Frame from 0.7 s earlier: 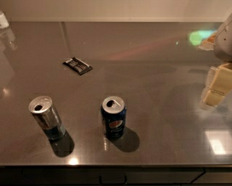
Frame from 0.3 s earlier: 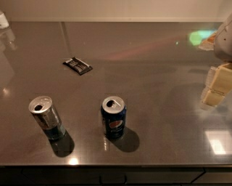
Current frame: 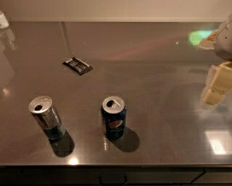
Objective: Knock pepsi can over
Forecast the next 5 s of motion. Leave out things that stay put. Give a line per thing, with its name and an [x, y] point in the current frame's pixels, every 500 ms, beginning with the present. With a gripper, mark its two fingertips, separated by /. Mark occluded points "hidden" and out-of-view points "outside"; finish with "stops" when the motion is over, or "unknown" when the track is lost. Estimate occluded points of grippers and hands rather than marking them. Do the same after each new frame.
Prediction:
blue Pepsi can: [114, 117] [114, 117] [114, 117] [114, 117] [114, 117] [114, 117] [114, 117] [113, 117] [113, 117] [116, 113] [127, 100]
robot gripper: [199, 46]/[204, 107] [186, 48]/[195, 107] [167, 54]/[181, 113] [147, 62]/[164, 122] [130, 70]/[149, 131] [118, 75]/[139, 137] [111, 83]/[129, 136] [107, 91]/[120, 133] [102, 100]/[112, 129] [105, 95]/[114, 123] [115, 83]/[125, 109]

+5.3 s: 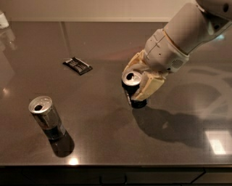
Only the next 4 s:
blue Pepsi can: [135, 89] [139, 83] [143, 76] [147, 72] [148, 74] [149, 75] [147, 79] [145, 83] [142, 88]
robot gripper: [123, 73]/[133, 98] [127, 70]/[139, 92] [131, 67]/[145, 86] [134, 66]/[150, 83] [134, 69]/[152, 86] [134, 72]/[153, 89] [132, 72]/[158, 91] [127, 69]/[164, 94] [123, 67]/[170, 97]

